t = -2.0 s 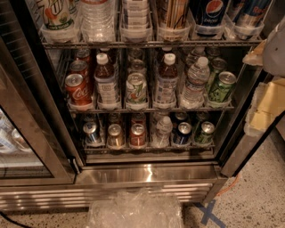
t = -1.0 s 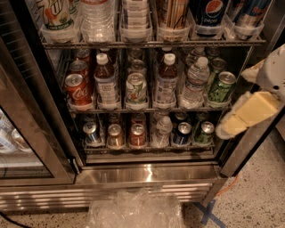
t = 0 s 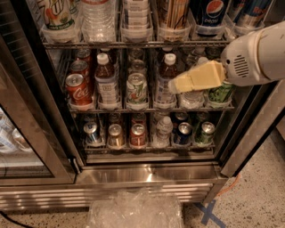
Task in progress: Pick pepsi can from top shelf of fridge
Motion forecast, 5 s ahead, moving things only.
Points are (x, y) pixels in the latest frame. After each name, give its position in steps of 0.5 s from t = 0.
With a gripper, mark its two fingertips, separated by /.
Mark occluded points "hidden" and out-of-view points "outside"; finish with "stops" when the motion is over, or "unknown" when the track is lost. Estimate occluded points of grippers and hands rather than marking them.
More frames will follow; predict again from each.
robot gripper with yellow fingers: (171, 87)/(214, 65) (172, 84)/(214, 64) (171, 77)/(213, 60) (174, 66)/(216, 53) (192, 45)/(233, 34) (205, 23)/(246, 16) (208, 4)/(245, 4) (201, 7)/(237, 6) (194, 13)/(230, 9) (189, 16)/(225, 11) (194, 14)/(229, 12)

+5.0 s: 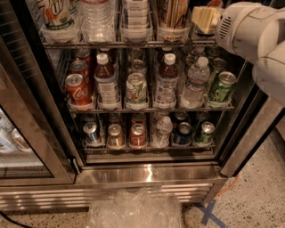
blue Pepsi can: (212, 15) (212, 15) (212, 15) (213, 15) (213, 15) (214, 14) (214, 14) (213, 9) (212, 1) (207, 5) (204, 6)
robot gripper with yellow fingers: (194, 14)/(229, 12) (197, 10)/(231, 9) (196, 10)/(230, 10) (194, 13)/(228, 14) (193, 14)/(228, 15) (195, 14)/(227, 15) (196, 14)/(227, 15) (195, 9)/(226, 10) (194, 1)/(225, 2) (188, 8)/(220, 9) (186, 10)/(218, 11)

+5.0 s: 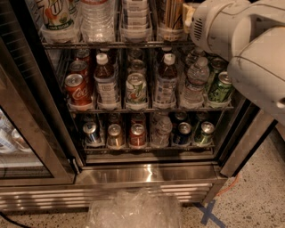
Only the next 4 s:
blue Pepsi can: (204, 6) (204, 6) (203, 6) (202, 5) (197, 4) (184, 10) (168, 22) (149, 32) (146, 34)
robot gripper with yellow fingers: (186, 10)/(218, 11) (186, 10)/(218, 11) (185, 10)/(217, 11) (183, 9)/(215, 10) (178, 8)/(211, 9) (166, 15)/(199, 15) (150, 29)/(183, 28) (131, 38)/(164, 35) (127, 40)/(161, 37)

